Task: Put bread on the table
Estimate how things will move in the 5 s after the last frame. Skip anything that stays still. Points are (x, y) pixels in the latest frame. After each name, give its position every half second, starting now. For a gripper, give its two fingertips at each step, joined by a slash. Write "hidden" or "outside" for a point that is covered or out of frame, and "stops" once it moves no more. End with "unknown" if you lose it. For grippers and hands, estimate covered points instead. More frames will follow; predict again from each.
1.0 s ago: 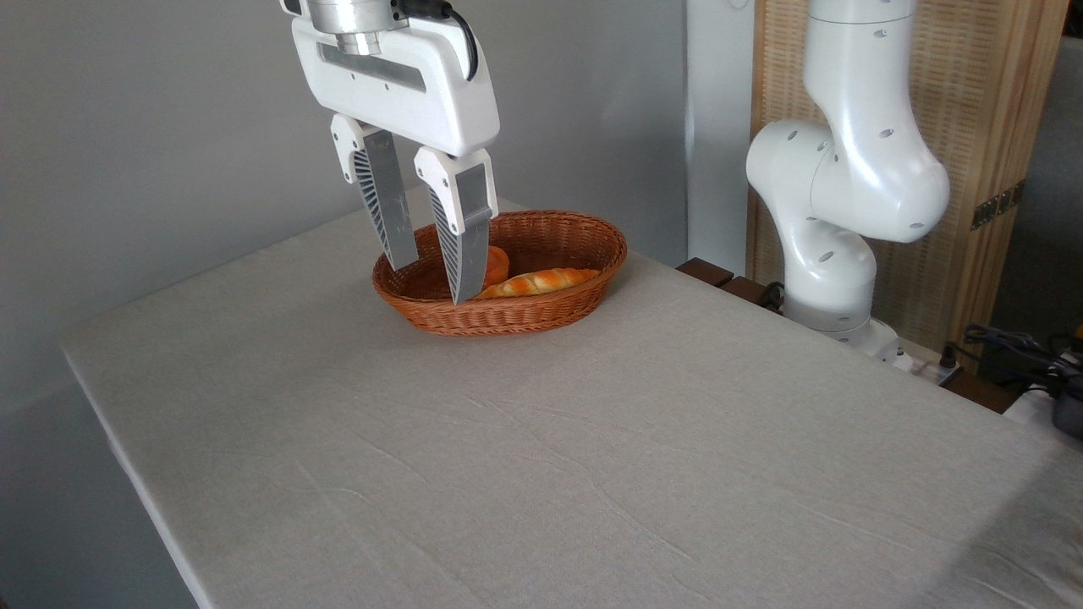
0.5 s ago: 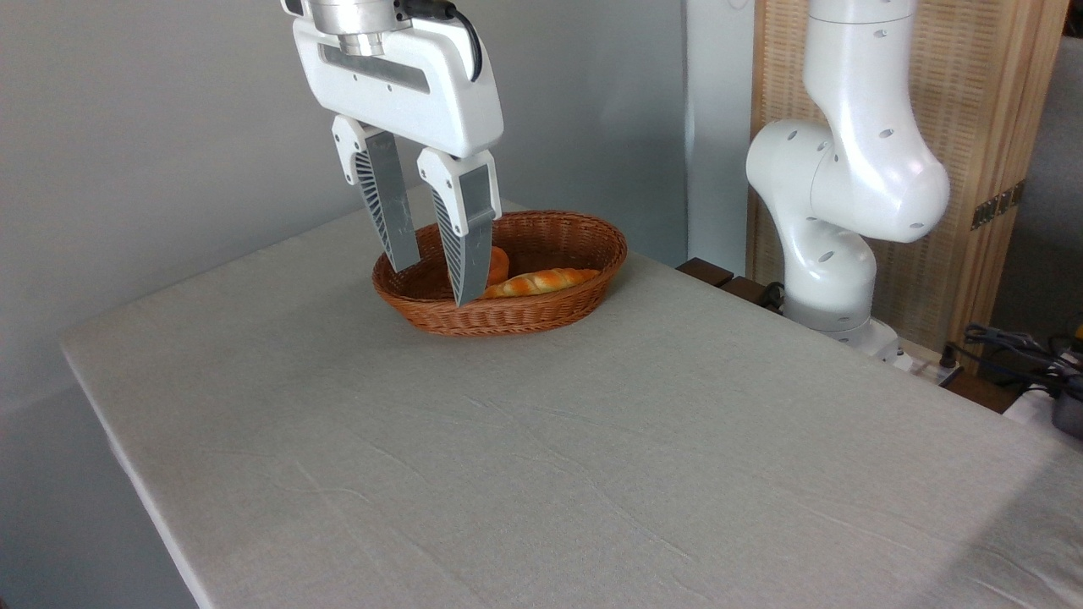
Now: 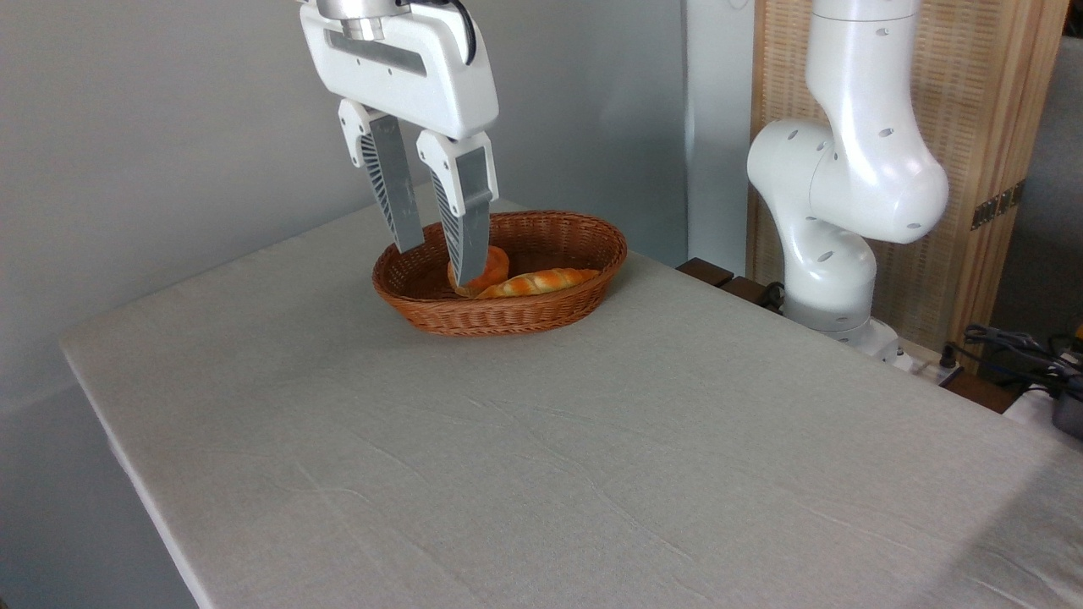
round bread roll: (477, 271) (477, 271) (477, 271) (477, 272) (477, 272) (474, 268) (439, 244) (394, 279) (339, 388) stops
robot gripper: (404, 252)/(462, 286) (442, 200)/(476, 235) (451, 222)/(470, 251) (461, 245)/(465, 267) (470, 267)/(460, 283) (466, 264)/(459, 274) (426, 238)/(423, 245) (382, 270)/(381, 277) (328, 375)/(327, 387) (330, 366)/(330, 386) (341, 327)/(344, 359)

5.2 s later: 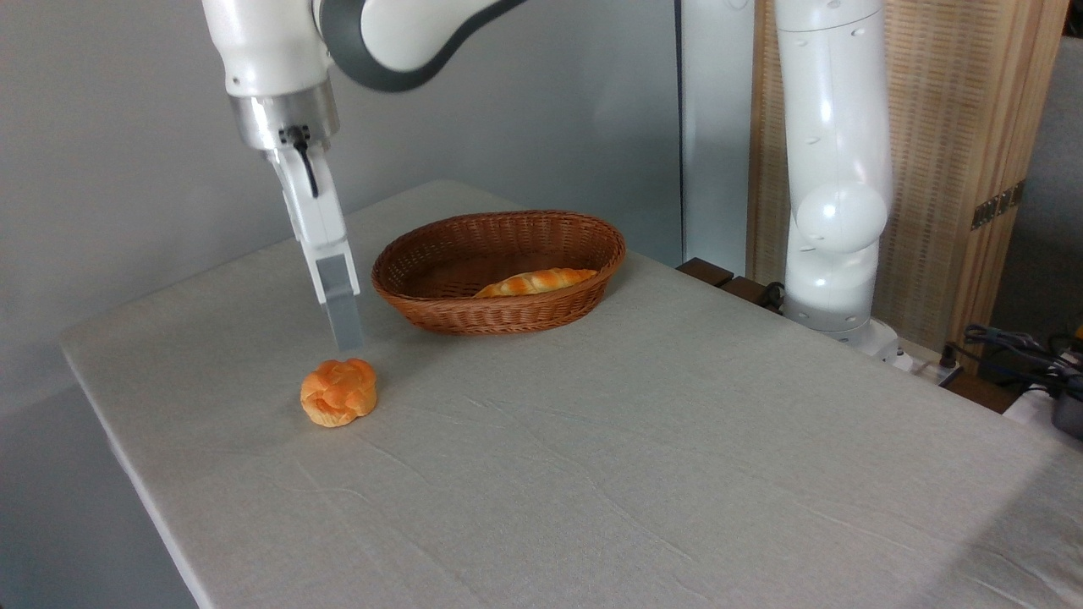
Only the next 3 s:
robot gripper: (345, 311)/(350, 348) (332, 281)/(377, 321) (389, 272)/(452, 308) (394, 284)/(454, 315) stops

